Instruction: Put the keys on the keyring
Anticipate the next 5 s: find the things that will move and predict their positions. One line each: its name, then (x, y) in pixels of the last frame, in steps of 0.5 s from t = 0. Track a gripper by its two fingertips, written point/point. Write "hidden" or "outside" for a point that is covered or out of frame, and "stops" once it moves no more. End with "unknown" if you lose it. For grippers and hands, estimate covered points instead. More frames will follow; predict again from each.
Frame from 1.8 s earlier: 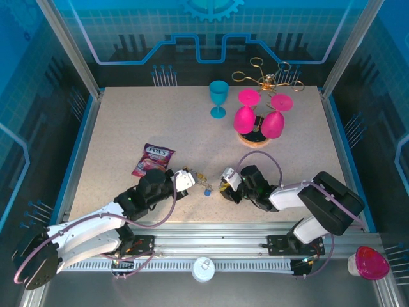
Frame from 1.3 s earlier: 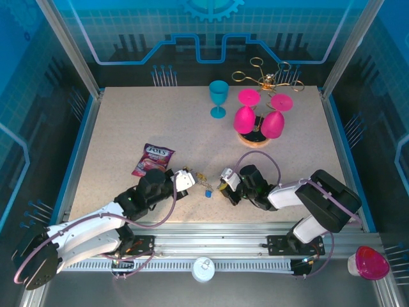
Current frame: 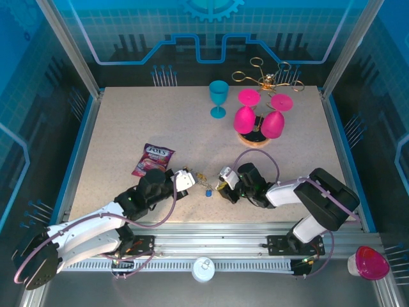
robot's left gripper: (194, 175)/(194, 175) (194, 175)/(194, 175) (197, 178)/(197, 178) (199, 185)/(199, 185) (200, 187)/(200, 187) (201, 187)/(201, 187) (201, 187)/(201, 187) (199, 185)/(199, 185) (199, 184)/(199, 184) (198, 182)/(198, 182) (199, 180)/(199, 180)
robot's right gripper: (219, 190)/(220, 187) (219, 189)/(219, 188) (226, 177)/(226, 177) (219, 176)/(219, 176) (215, 184)/(215, 184) (209, 188)/(209, 187) (207, 186)/(207, 186) (205, 182)/(206, 182) (205, 181)/(205, 180) (204, 181)/(204, 180) (206, 183)/(208, 177)

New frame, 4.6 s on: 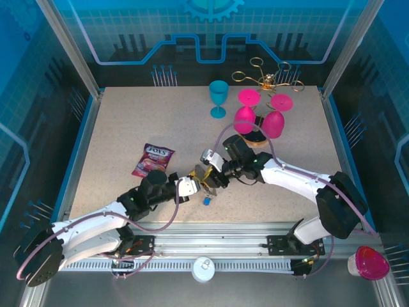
metal keyring with blue-tagged key: (205, 184) (206, 186) (206, 188) (203, 190) (202, 190) (201, 190) (200, 191) (199, 191) (200, 192) (205, 190) (203, 191)
robot's right gripper: (204, 182)/(205, 178) (207, 185)/(209, 178) (210, 178)/(211, 170) (204, 183)/(204, 177) (201, 181)/(201, 181) (202, 181)/(202, 180) (205, 184)/(204, 176) (203, 181)/(203, 174) (203, 180)/(203, 180) (205, 179)/(205, 174) (207, 178)/(208, 172)

